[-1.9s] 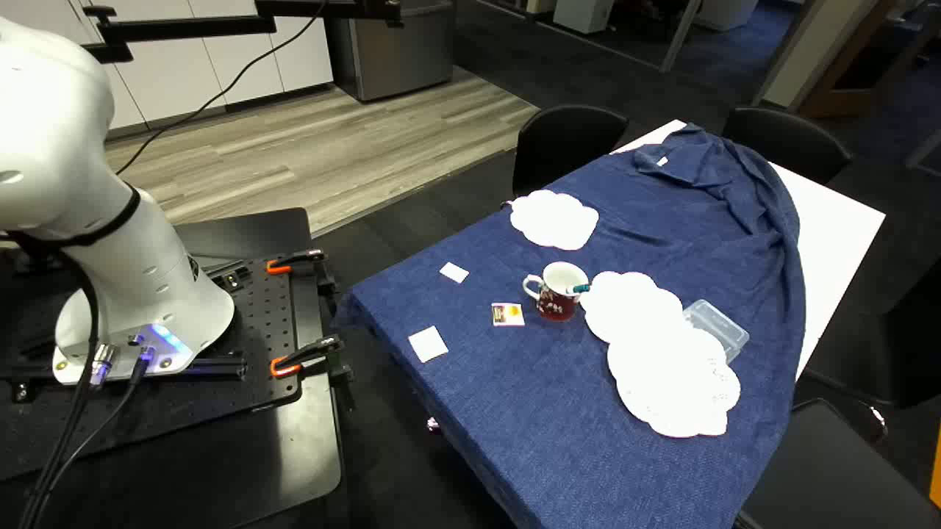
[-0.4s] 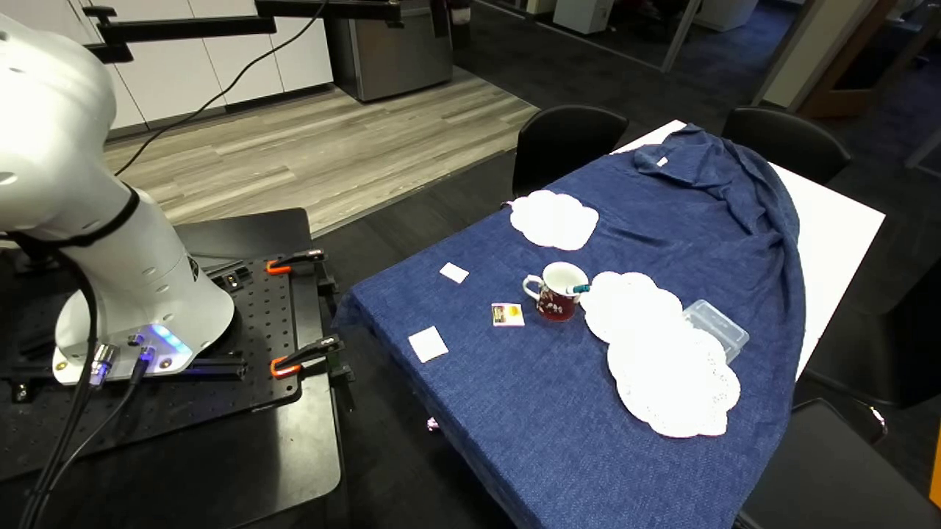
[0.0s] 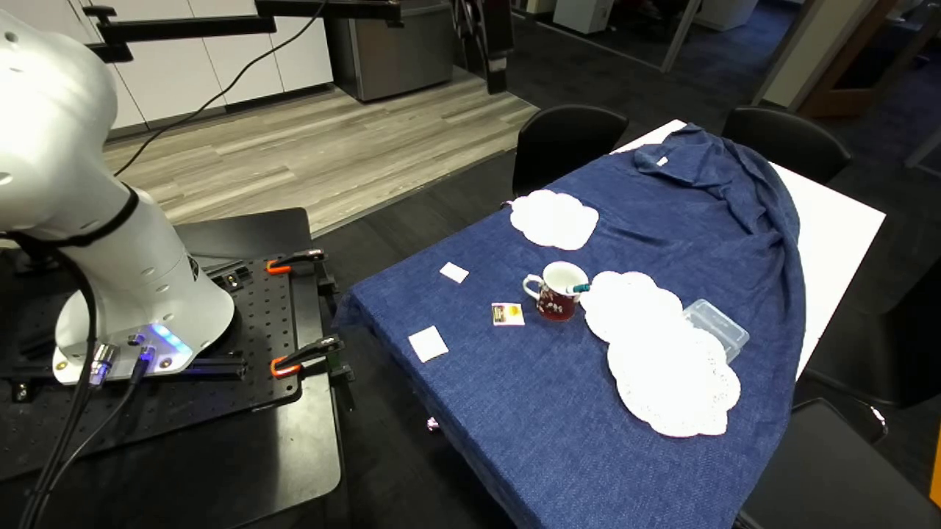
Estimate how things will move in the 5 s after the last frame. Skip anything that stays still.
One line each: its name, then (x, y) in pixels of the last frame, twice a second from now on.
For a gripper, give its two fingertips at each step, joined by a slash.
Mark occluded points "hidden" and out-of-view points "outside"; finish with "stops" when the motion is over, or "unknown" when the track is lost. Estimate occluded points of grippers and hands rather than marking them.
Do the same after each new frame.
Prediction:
gripper: (501, 89)/(478, 70) (537, 144)/(518, 121) (542, 159)/(524, 136) (558, 173)/(555, 152) (553, 181)/(564, 156) (562, 212)/(576, 184) (564, 245)/(580, 218) (561, 270)/(578, 244) (564, 273)/(581, 248) (557, 277)/(575, 253) (568, 280)/(585, 257)

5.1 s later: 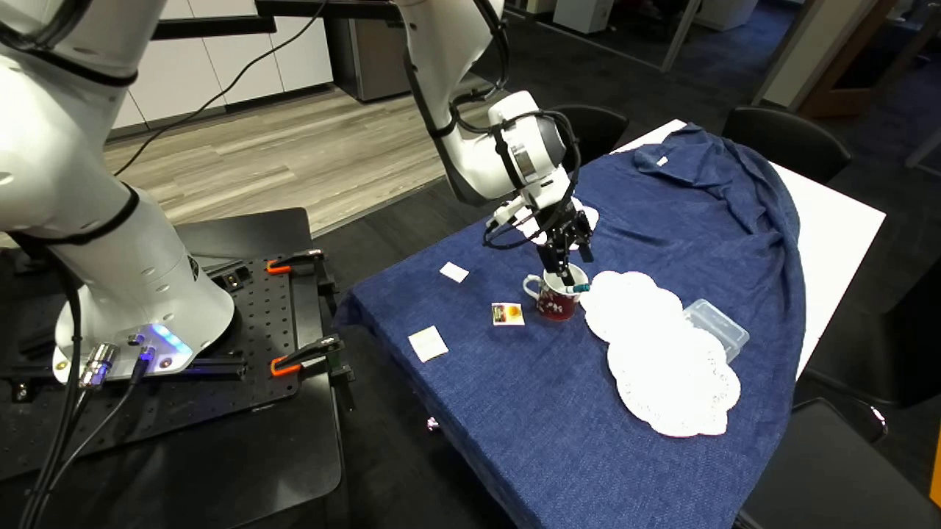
green and white marker: (568, 295) (568, 295) (568, 295) (569, 293) (569, 277) (579, 251) (583, 245) (574, 262) (565, 277) (559, 289) (554, 301)
gripper: (570, 283)/(587, 261) (575, 290)/(590, 270) (580, 292)/(592, 276) (585, 288)/(589, 283) (587, 270)/(590, 264) (594, 239)/(598, 233) (597, 228)/(602, 222) (597, 249)/(601, 242) (589, 277)/(592, 269) (586, 278)/(589, 270) (585, 301)/(587, 293)

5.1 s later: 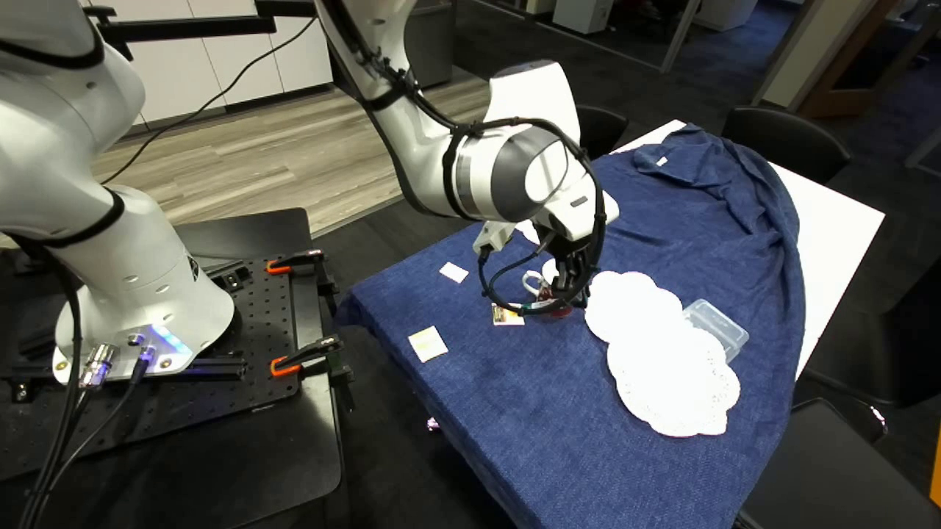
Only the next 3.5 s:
green and white marker: (553, 303) (550, 318) (548, 333) (543, 348) (537, 361) (531, 375) stops
gripper: (583, 304)/(585, 295) (577, 315)/(579, 306) (591, 336)/(592, 326) (572, 358)/(573, 349) (561, 373)/(563, 364) (562, 382)/(568, 358) (581, 359)/(590, 321) (590, 312)/(602, 274)

